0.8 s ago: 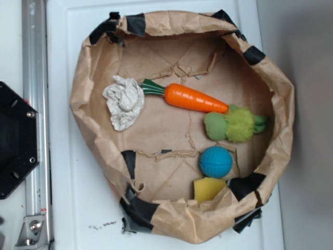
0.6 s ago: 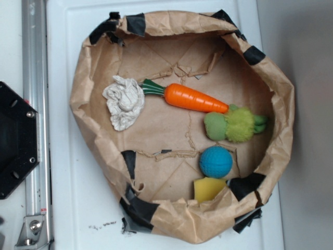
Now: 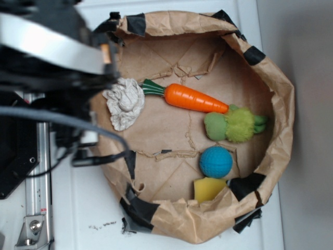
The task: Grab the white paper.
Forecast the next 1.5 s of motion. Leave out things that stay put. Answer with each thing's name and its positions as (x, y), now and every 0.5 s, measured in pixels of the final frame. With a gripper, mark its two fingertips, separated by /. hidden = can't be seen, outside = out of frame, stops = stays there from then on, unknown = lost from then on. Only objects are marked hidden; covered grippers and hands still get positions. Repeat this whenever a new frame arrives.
crumpled white paper: (124, 103) (124, 103) (118, 103) (133, 99)
black robot gripper: (89, 134)/(87, 73) (116, 130)/(113, 76) (117, 124)/(116, 83) (129, 115)/(128, 84)

